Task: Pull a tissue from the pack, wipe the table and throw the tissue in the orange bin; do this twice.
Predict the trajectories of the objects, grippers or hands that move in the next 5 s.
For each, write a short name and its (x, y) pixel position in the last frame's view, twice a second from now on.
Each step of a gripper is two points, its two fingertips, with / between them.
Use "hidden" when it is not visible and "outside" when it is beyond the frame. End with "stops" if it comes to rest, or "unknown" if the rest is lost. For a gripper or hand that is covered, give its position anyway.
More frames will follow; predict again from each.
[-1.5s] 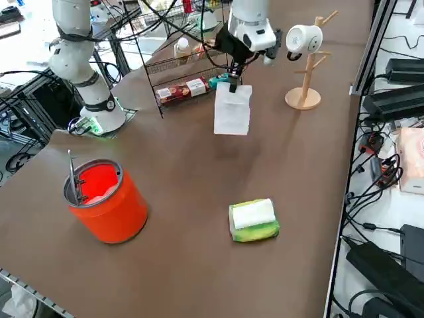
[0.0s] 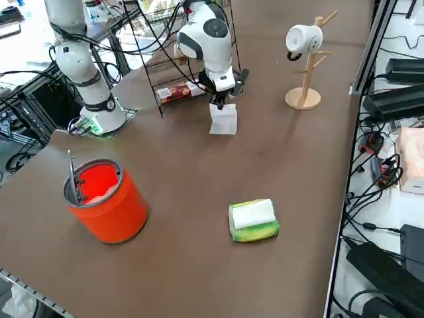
white tissue: (223, 119) (223, 124) (223, 129) (224, 126) (225, 124) (225, 123) (224, 127) (223, 130) (209, 134) (189, 139) (169, 144)
gripper: (222, 107)/(222, 107) (219, 118)/(220, 118) (218, 131)/(218, 131) (221, 133)/(221, 132) (227, 119)/(227, 119) (230, 114)/(230, 114) (229, 122)/(229, 121) (226, 130)/(227, 130) (211, 141)/(211, 141) (195, 134)/(195, 134) (170, 135)/(170, 135)

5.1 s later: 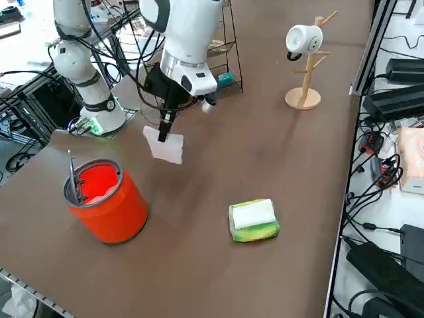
white tissue: (164, 145) (139, 151) (114, 157) (95, 164) (96, 173) (99, 182) (106, 192) stops
gripper: (161, 138)/(161, 137) (135, 140)/(135, 140) (109, 144)/(109, 144) (96, 153)/(96, 152) (97, 163)/(97, 163) (93, 177)/(97, 166) (98, 179)/(105, 157) (146, 137)/(151, 118) (193, 103)/(199, 86) (215, 78)/(222, 61) (216, 54)/(225, 33)

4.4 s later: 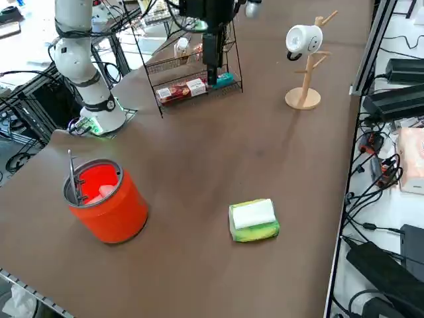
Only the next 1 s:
gripper: (212, 84)/(218, 67) (218, 61)/(226, 40) (213, 31)/(222, 15)

